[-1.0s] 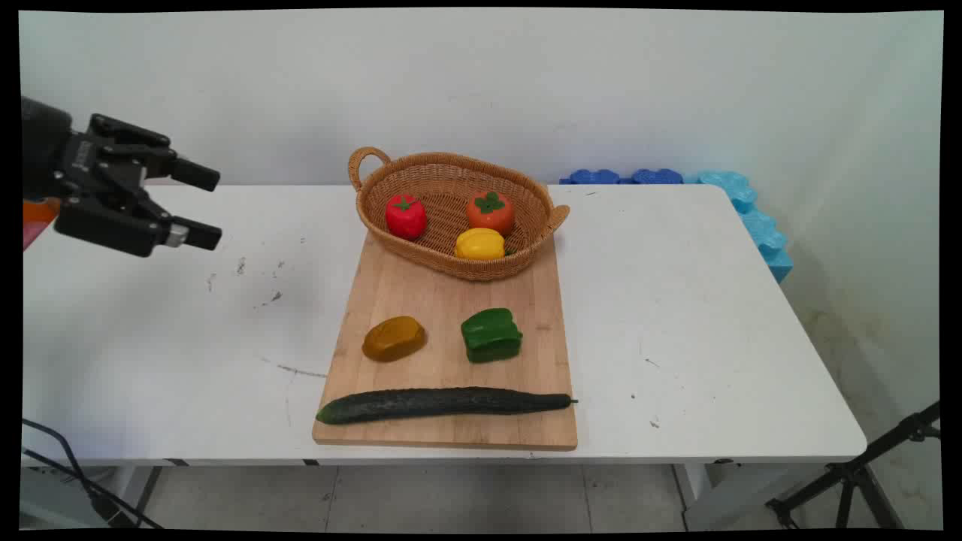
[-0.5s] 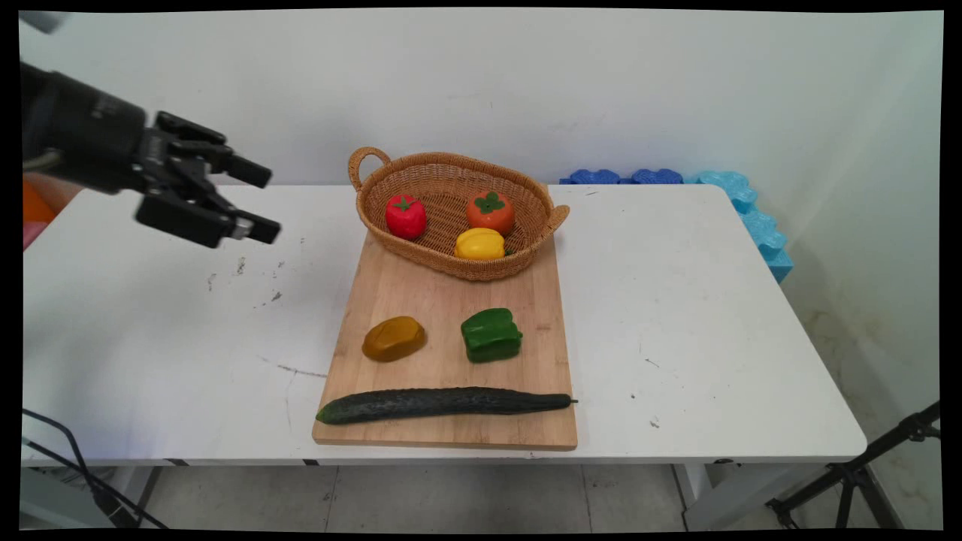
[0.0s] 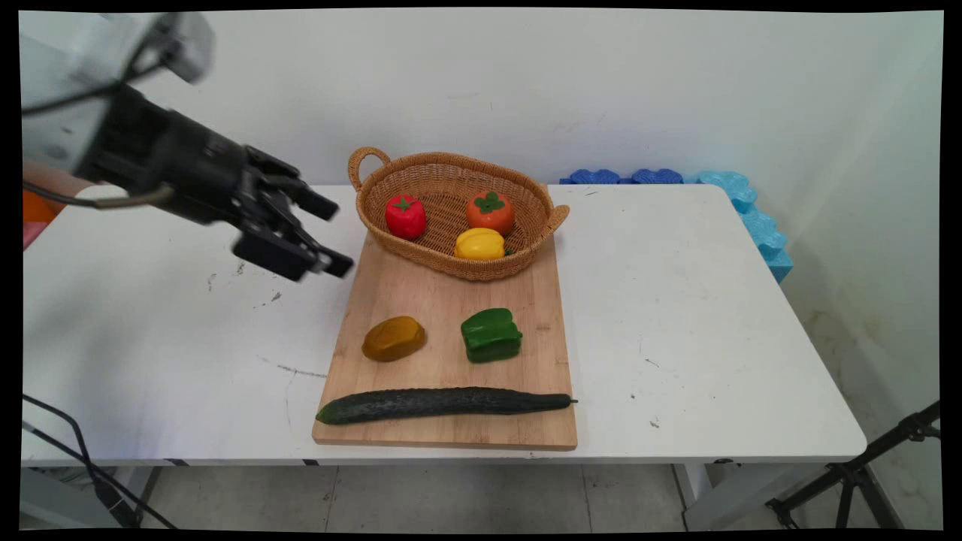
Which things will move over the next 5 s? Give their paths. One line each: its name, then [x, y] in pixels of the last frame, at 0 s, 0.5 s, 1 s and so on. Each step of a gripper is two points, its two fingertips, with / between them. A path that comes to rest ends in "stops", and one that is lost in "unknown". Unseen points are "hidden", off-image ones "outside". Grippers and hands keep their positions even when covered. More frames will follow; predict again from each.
dark green cucumber: [443, 401] [443, 401] [443, 401] [443, 401] [443, 401] [445, 399] [448, 382] [447, 358] [442, 290] [443, 185] [440, 135]
black two-finger gripper: [349, 267]/[334, 210] [394, 342]/[379, 284] [415, 388]/[401, 327] [425, 412]/[413, 351] [429, 414]/[421, 362] [435, 409]/[430, 372] [439, 391]/[437, 369] [434, 366]/[434, 345] [430, 298]/[430, 278] [429, 194]/[429, 178] [434, 143]/[434, 131]

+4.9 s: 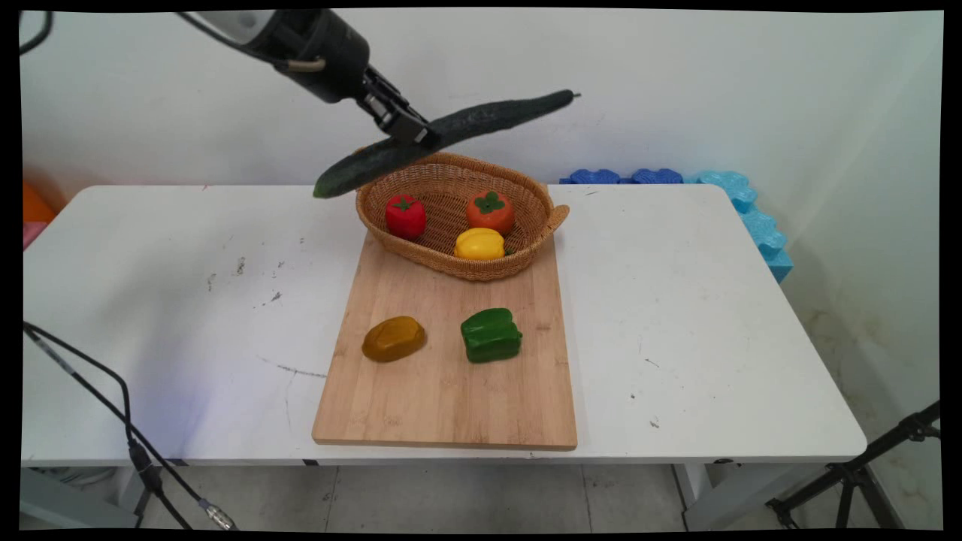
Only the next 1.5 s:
dark green cucumber: [440, 135] [438, 138] [440, 159] [442, 174]
black two-finger gripper: [433, 143]/[433, 131] [441, 145]/[438, 136] [443, 162]/[440, 153] [446, 177]/[443, 167]

